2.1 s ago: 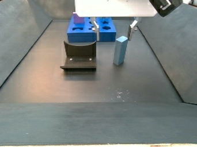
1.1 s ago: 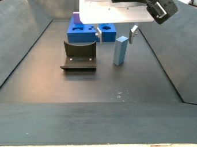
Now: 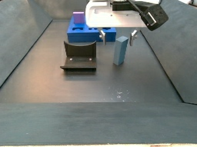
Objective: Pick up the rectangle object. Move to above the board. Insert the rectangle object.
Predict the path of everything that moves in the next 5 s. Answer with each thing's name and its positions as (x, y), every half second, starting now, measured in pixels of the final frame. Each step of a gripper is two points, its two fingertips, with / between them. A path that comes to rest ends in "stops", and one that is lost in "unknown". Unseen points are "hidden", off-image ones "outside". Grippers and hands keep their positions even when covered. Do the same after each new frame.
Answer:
light blue rectangular block: (120, 51) (120, 51) (120, 51) (120, 51) (121, 50) (121, 50) (122, 50) (123, 50) (122, 48) (123, 45) (136, 33)
robot gripper: (104, 45)/(131, 46) (106, 49)/(130, 52) (106, 49)/(129, 53) (103, 46)/(125, 52) (109, 49)/(131, 55) (112, 52)/(135, 58) (116, 52)/(130, 56) (119, 52)/(127, 54) (118, 50)/(125, 53) (119, 47)/(127, 50) (129, 39)/(138, 41)

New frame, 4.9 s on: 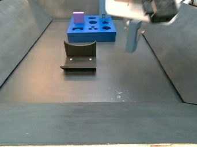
light blue rectangular block: (134, 36) (145, 23) (156, 11) (165, 1) hidden hidden hidden hidden (108, 1) stops

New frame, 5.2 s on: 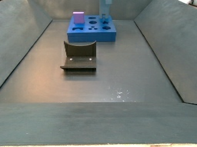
light blue rectangular block: (109, 1) (100, 1) (93, 1) (88, 1) (87, 1) (87, 1) (88, 1) (89, 1) (89, 1) (86, 1) (84, 2)

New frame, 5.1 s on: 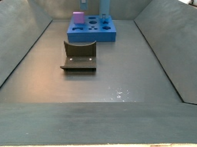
light blue rectangular block: (84, 2) (80, 2) (82, 2) (83, 2) (82, 1) (79, 1) (78, 1) (77, 1) (77, 2) (79, 4) (80, 7)
robot gripper: (84, 1)/(84, 3) (80, 1)/(80, 3) (82, 2)/(81, 4) (83, 2)/(83, 4) (82, 0)/(82, 1) (79, 0)/(79, 1) (78, 0)/(78, 1) (77, 0)/(77, 0) (77, 1)/(77, 2) (79, 4)/(79, 6) (81, 8)/(81, 10)

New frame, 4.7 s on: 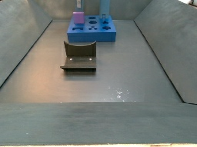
robot gripper: (79, 6)/(79, 8) (82, 10)/(82, 12) (81, 10)/(80, 12) (81, 12)/(80, 14) (81, 10)/(81, 12) (82, 9)/(82, 11) (81, 10)/(81, 11) (80, 10)/(80, 12) (80, 11)/(79, 12) (80, 11)/(79, 13) (81, 12)/(81, 14)

